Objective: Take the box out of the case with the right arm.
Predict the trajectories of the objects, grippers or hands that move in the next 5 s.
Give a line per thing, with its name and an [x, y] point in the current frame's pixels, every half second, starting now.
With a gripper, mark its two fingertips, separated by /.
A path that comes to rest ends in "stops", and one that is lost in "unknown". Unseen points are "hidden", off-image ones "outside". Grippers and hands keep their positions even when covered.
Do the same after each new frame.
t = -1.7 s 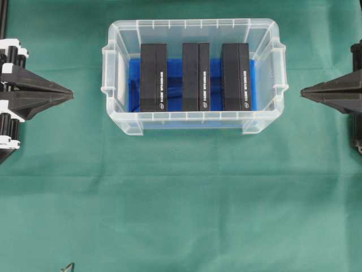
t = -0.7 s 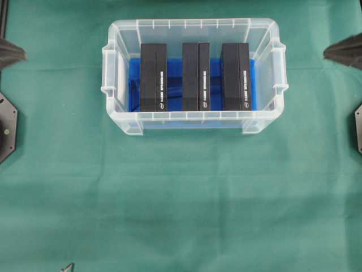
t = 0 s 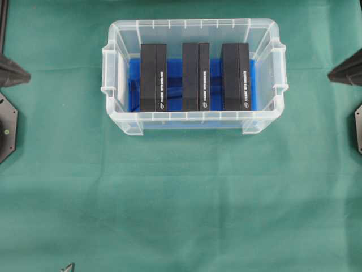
robot's left gripper: [23, 82]/[23, 87] outside stops
robot's right gripper: [332, 82]/[332, 81] outside outside outside outside outside outside [353, 55]/outside [353, 54]/outside [328, 50]/outside [259, 49]/[304, 48]

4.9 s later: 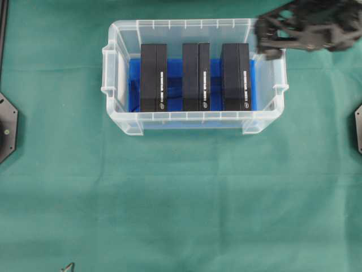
robot's right gripper: [269, 50]/[314, 49] [206, 52]/[251, 49] [180, 52]/[223, 49] [179, 53]/[223, 50] [179, 53]/[223, 50] [179, 53]/[223, 50] [179, 54]/[223, 51] [179, 53]/[223, 50] [178, 54]/[222, 51] [177, 61]/[218, 58] [176, 65]/[215, 62]

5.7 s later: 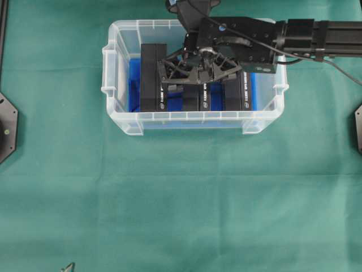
black rectangular box: [196, 77] [196, 77] [197, 77] [199, 70] [202, 62] [205, 55] [205, 55] [205, 55] [205, 56] [205, 60] [205, 115]
robot's right gripper: [180, 82]/[215, 79] [180, 83]/[213, 83] [183, 84]/[210, 84] [183, 73]/[212, 74] [184, 48]/[217, 49] [188, 43]/[222, 44] [188, 43]/[222, 44] [187, 43]/[222, 44] [188, 43]/[222, 44] [187, 47]/[221, 48] [185, 110]/[221, 109]

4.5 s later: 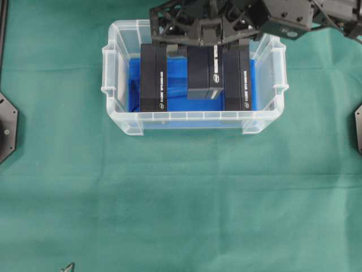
black rectangular box: [205, 58] [205, 114] [210, 161] [212, 167] [201, 174] [201, 186] stops
robot's right gripper: [187, 47]/[221, 47] [185, 108]/[221, 108] [189, 155]/[226, 154] [190, 162]/[228, 161] [185, 169]/[219, 168] [187, 181]/[215, 182] [188, 185]/[216, 186] [182, 187]/[221, 188] [184, 184]/[224, 185] [183, 172]/[227, 172] [208, 166]/[253, 167]

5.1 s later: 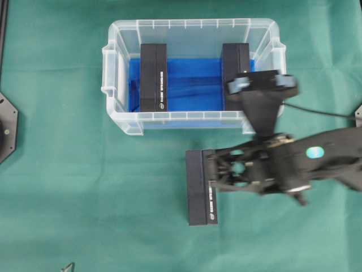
robot's right gripper: [224, 165]/[270, 166] [298, 153]/[344, 155] [318, 142]/outside [321, 84]/outside [325, 65]/outside [324, 66]/outside [283, 66]/[326, 66] [196, 68]/[239, 66] [136, 72]/[178, 70] [127, 72]/[169, 69] [126, 72]/[170, 69]

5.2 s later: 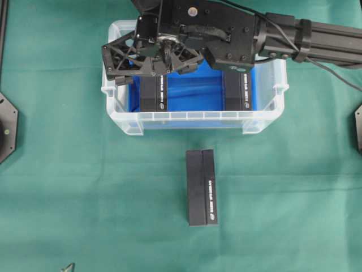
robot's right gripper: [126, 72]/[171, 69] [126, 71]/[170, 69] [126, 70]/[170, 67] [126, 70]/[170, 68] [126, 70]/[170, 68] [126, 70]/[170, 68] [127, 67]/[171, 65] [129, 69]/[171, 67] [134, 75]/[173, 73] [132, 79]/[171, 79] [134, 80]/[170, 81]

